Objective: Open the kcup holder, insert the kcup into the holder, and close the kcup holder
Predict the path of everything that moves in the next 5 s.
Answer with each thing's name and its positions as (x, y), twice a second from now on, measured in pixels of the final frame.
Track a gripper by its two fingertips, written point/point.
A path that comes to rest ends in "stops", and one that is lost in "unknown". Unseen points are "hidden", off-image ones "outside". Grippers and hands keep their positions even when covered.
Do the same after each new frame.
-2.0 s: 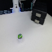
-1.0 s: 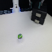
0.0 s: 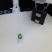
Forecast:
robot gripper: (36, 10)/(43, 12) (36, 12)/(43, 14) (36, 15)/(42, 16) (36, 16)/(42, 17) (36, 16)/(42, 17) (36, 16)/(42, 17) (36, 16)/(41, 17) (36, 16)/(41, 17) (36, 16)/(41, 17) (36, 16)/(41, 17) (36, 16)/(41, 18)

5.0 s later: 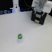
black k-cup holder drawer with silver handle: (39, 14) (39, 15) (39, 16) (38, 17) (38, 19) (37, 20) stops
robot gripper: (36, 16)/(41, 18) (35, 18)/(40, 20) (35, 20)/(40, 22) (34, 23)/(40, 25) (33, 25)/(39, 28) (32, 26)/(39, 30) (28, 27)/(36, 34) (24, 29)/(29, 38) (21, 31)/(24, 42) (20, 33)/(22, 44) (19, 34)/(21, 44)

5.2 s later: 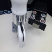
white k-cup with green lid: hidden hidden hidden hidden (20, 38) (20, 38) (25, 30) (31, 23) (36, 16) (41, 12) (42, 11)
robot gripper: (19, 34)/(21, 45) (19, 35)/(21, 44) (19, 36)/(20, 42) (20, 36)/(21, 40) (20, 36)/(21, 40) (20, 36)/(22, 40) (24, 26)/(27, 33) (30, 19)/(33, 24) (35, 13)/(39, 16) (39, 9)/(44, 11) (41, 8)/(46, 10)

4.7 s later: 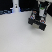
white k-cup with green lid: (42, 12) (43, 11) (42, 11) (42, 12) (41, 12) (40, 13) (39, 14) (38, 13) (37, 14) (38, 14) (39, 13)
robot gripper: (40, 8)/(45, 10) (41, 8)/(46, 9) (41, 8)/(45, 9) (40, 9)/(45, 10) (39, 10)/(44, 11) (39, 10)/(43, 12) (38, 11)/(42, 12) (37, 11)/(41, 12) (36, 11)/(40, 12) (36, 11)/(40, 13) (37, 10)/(41, 11)

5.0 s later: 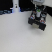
white k-cup with green lid: (39, 13) (38, 15) (38, 16) (38, 17) (38, 17) (38, 17) hidden hidden hidden hidden hidden
black k-cup holder drawer with silver handle: (37, 20) (37, 20) (37, 20) (37, 20) (37, 20) (37, 20) (37, 20) (37, 20) (38, 20) (38, 19) (38, 17)
robot gripper: (37, 10)/(41, 11) (36, 12)/(41, 14) (36, 15)/(40, 16) (36, 15)/(42, 16) (35, 14)/(43, 15) (33, 13)/(42, 15) (31, 19)/(40, 20) (29, 24)/(38, 26) (30, 26)/(38, 28) (32, 25)/(40, 27) (35, 24)/(42, 25)

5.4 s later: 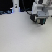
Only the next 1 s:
black k-cup holder drawer with silver handle: (39, 16) (39, 15) (39, 13)
robot gripper: (37, 23)/(43, 24) (39, 20)/(45, 20) (41, 16)/(47, 16)

